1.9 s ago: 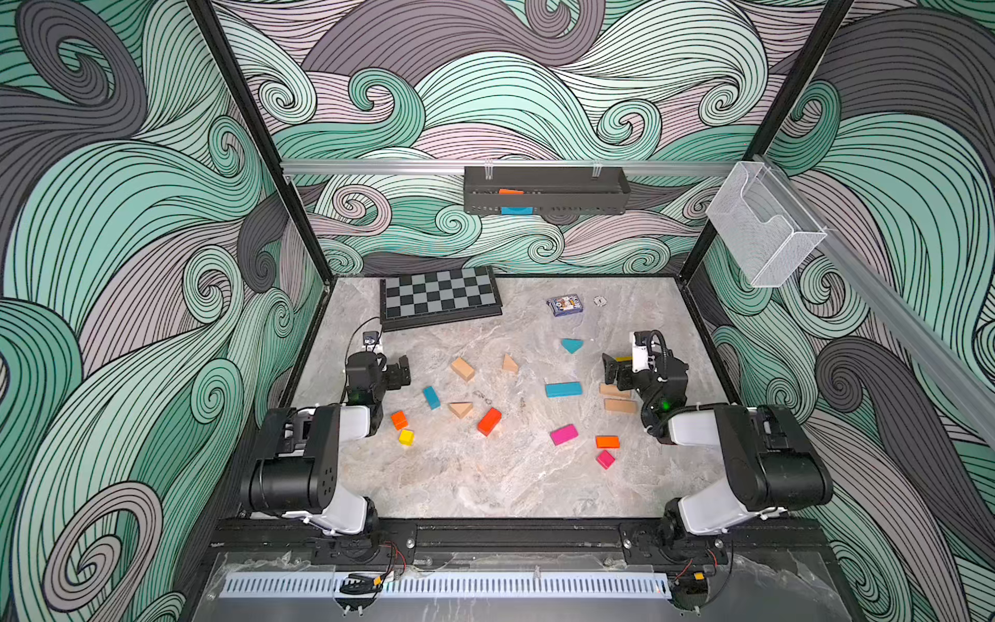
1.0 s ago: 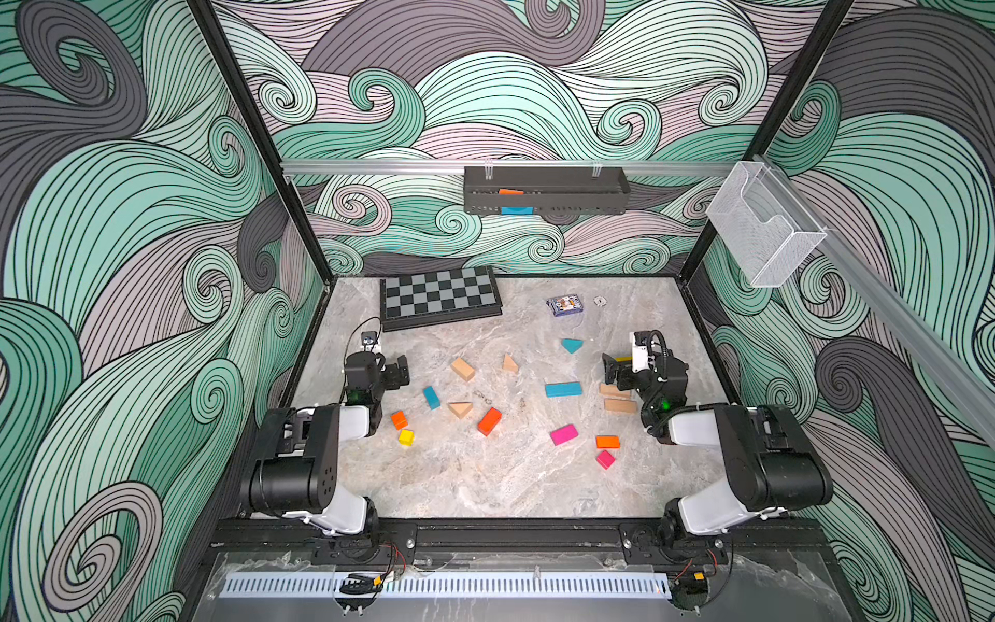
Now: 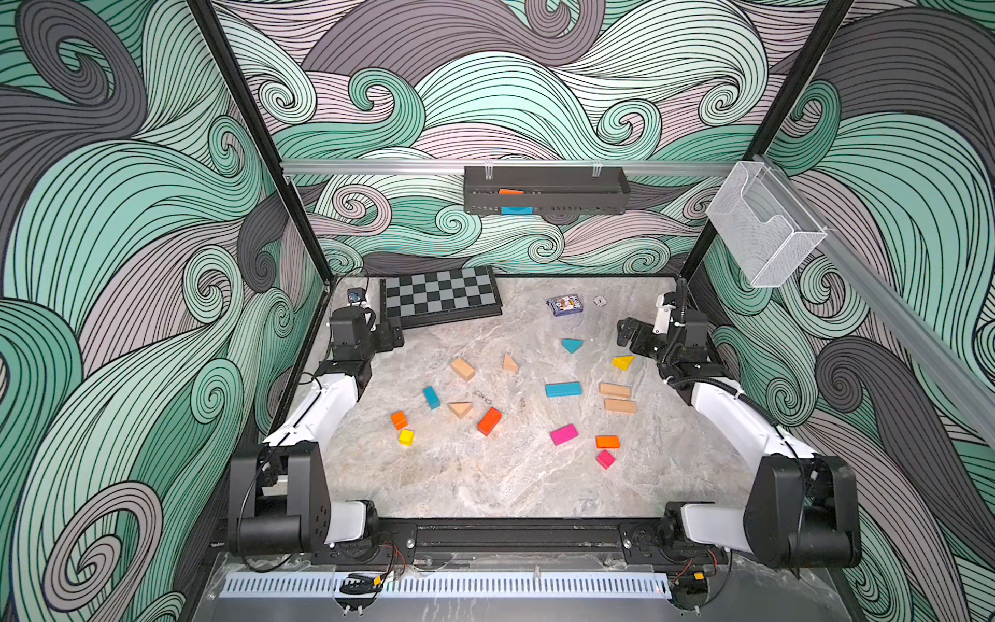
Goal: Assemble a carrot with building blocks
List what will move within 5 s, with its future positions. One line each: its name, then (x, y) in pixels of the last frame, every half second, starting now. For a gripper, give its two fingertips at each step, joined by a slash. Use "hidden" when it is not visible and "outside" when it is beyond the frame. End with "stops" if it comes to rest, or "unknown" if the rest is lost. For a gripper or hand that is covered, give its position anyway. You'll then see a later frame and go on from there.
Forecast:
yellow triangular block: (622, 362) (622, 362) (622, 362) (622, 362) (622, 362) (622, 362) (622, 362) (622, 362) (620, 362) (609, 363) (598, 363)
robot's left gripper: (360, 326)/(398, 320) (389, 306)/(426, 302) (402, 330)/(438, 326) (405, 347)/(440, 343) (408, 350)/(443, 346) (409, 351)/(443, 347) (409, 351)/(444, 346) (417, 343)/(448, 339) (423, 347)/(454, 344) stops
robot's right gripper: (618, 324)/(652, 334) (603, 331)/(634, 343) (570, 347)/(599, 349) (564, 337)/(588, 331) (559, 341)/(578, 335) (564, 350)/(576, 346) (557, 347)/(581, 342) (597, 328)/(629, 336) (615, 346)/(638, 360) (613, 352)/(630, 363) (604, 355)/(612, 360)

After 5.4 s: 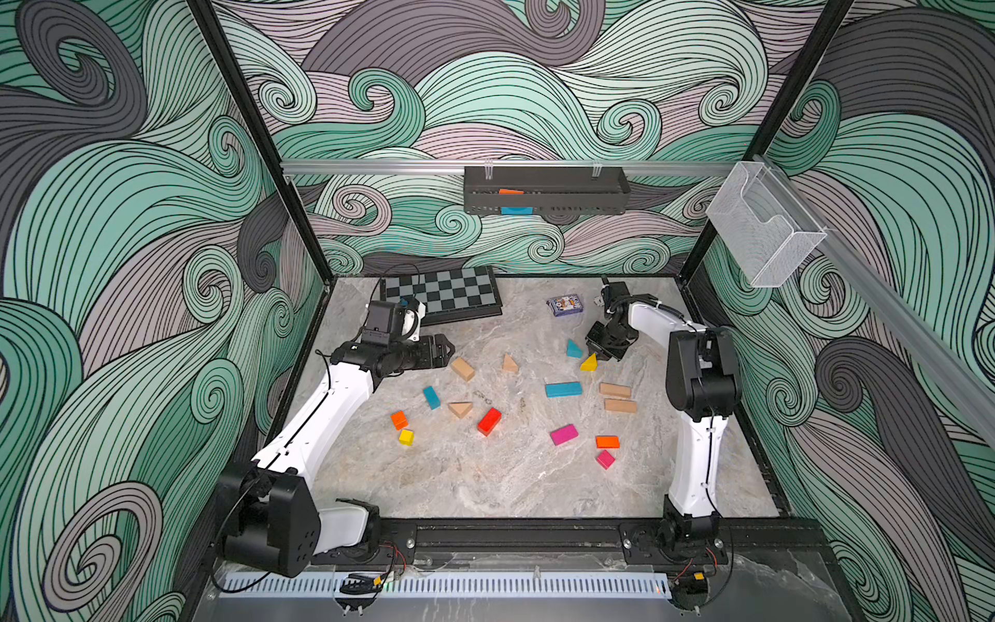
robot's right gripper: (591, 354)/(596, 358) (583, 343)/(597, 351) (560, 324)/(580, 327) (563, 345)/(577, 345) (560, 355)/(570, 355) (562, 364)/(572, 362) (550, 357)/(574, 351) (551, 370)/(585, 367) (548, 390)/(582, 390) stops

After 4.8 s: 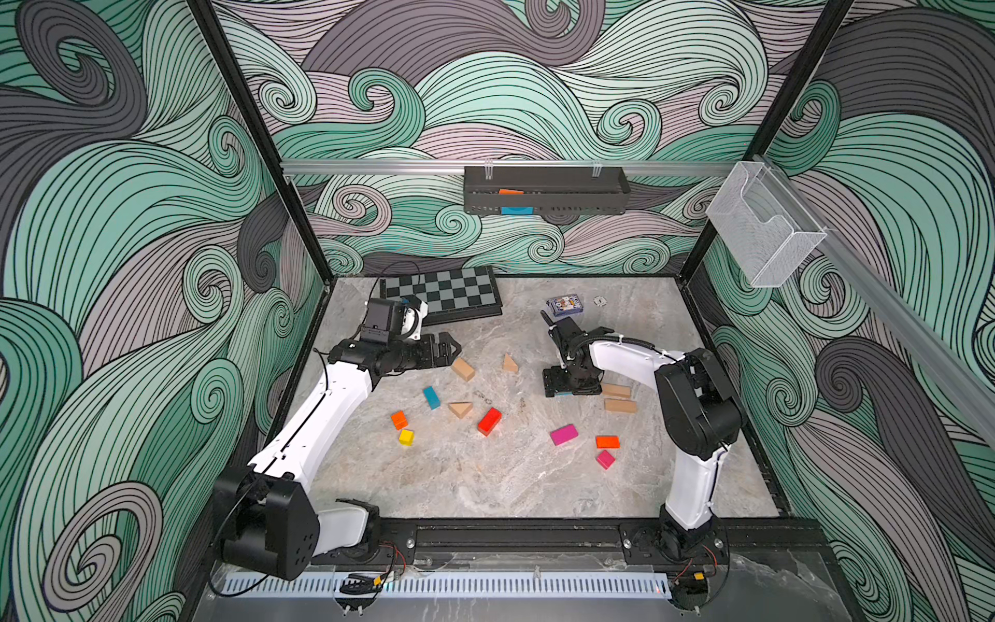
long teal block: (563, 389) (570, 385) (578, 376) stops
robot's right gripper: (549, 395)/(581, 393) (560, 388)/(592, 389) (565, 379)/(598, 381) (563, 374)/(596, 376) (568, 372)/(600, 374) (566, 373)/(599, 374) (564, 372)/(596, 373) (564, 372)/(596, 373) (565, 373)/(600, 374) (566, 370)/(601, 371) (599, 384)/(637, 390)

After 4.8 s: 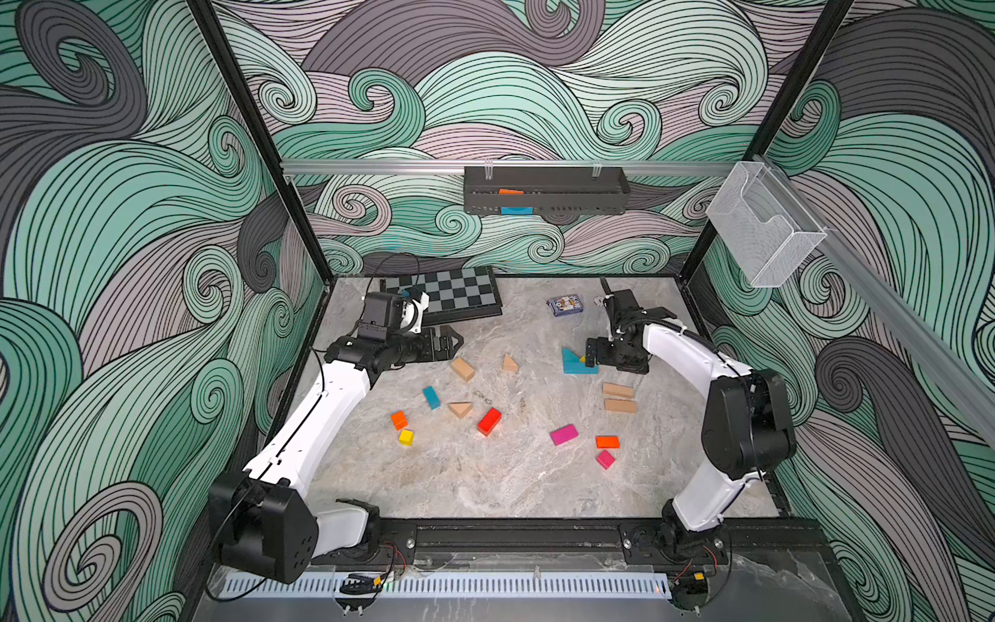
rectangular wooden block: (617, 390) (617, 390) (617, 390) (599, 383) (587, 380) stops
rectangular wooden block: (620, 406) (620, 406) (620, 406) (620, 406) (620, 406) (620, 406) (620, 406) (620, 406) (620, 406) (611, 404) (591, 397)
robot's right gripper: (589, 364)/(627, 370) (602, 388)/(640, 395) (601, 391)/(629, 397) (586, 379)/(614, 382) (573, 389)/(600, 390) (569, 384)/(596, 385) (565, 383)/(600, 384) (599, 397)/(637, 404) (600, 408)/(635, 415) (596, 409)/(625, 413) (570, 399)/(598, 402)

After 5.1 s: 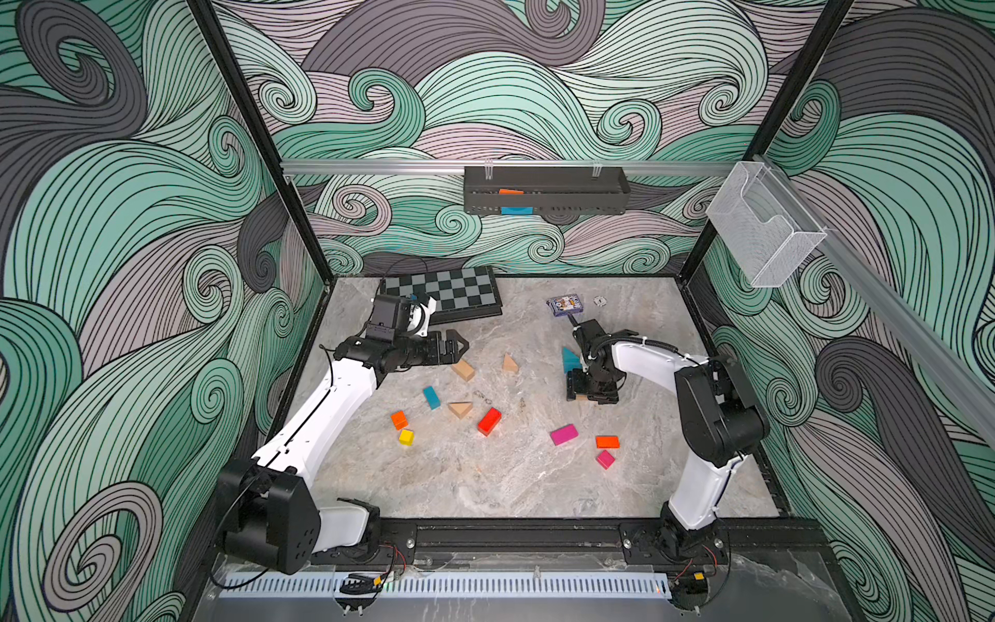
magenta rectangular block: (563, 434) (563, 434) (563, 434) (563, 434) (563, 434) (563, 434) (563, 434) (566, 433) (571, 427) (580, 414) (578, 407)
robot's left gripper: (435, 350)/(468, 346) (435, 350)/(468, 347) (436, 351)/(469, 348) (436, 351)/(469, 348) (468, 368)/(494, 372) (527, 438)/(553, 450) (543, 427)/(566, 446) (549, 427)/(566, 450) (563, 430)/(568, 440) (572, 409)/(576, 420) (574, 402)/(578, 412)
robot's right gripper: (570, 399)/(597, 402) (568, 392)/(595, 395) (569, 391)/(596, 394) (564, 389)/(600, 392) (571, 362)/(608, 364) (585, 361)/(622, 363) stops

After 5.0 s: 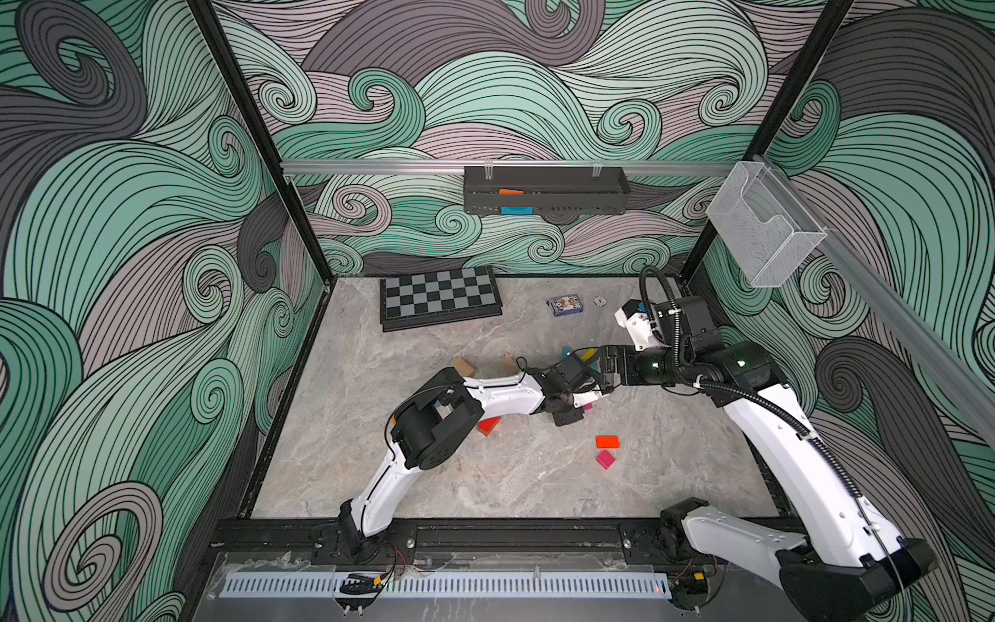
orange rectangular block: (606, 442) (606, 442) (606, 442) (606, 442) hidden hidden hidden hidden hidden (578, 425) (578, 425)
robot's left gripper: (574, 402)/(578, 412) (572, 397)/(581, 419) (580, 399)/(600, 414) (590, 438)/(615, 448) (599, 432)/(626, 441) (592, 437)/(613, 445) (583, 436)/(593, 440) (576, 428)/(586, 436) (562, 417)/(579, 435) (536, 412)/(557, 429) (469, 378)/(495, 382)
robot's right gripper: (585, 366)/(622, 366) (586, 365)/(622, 365) (598, 364)/(636, 366) (604, 369)/(640, 371) (606, 377)/(641, 380) (606, 379)/(642, 382) (607, 380)/(642, 382) (605, 383)/(640, 386) (604, 384)/(639, 387) (605, 389)/(639, 390) (594, 430)/(622, 436)

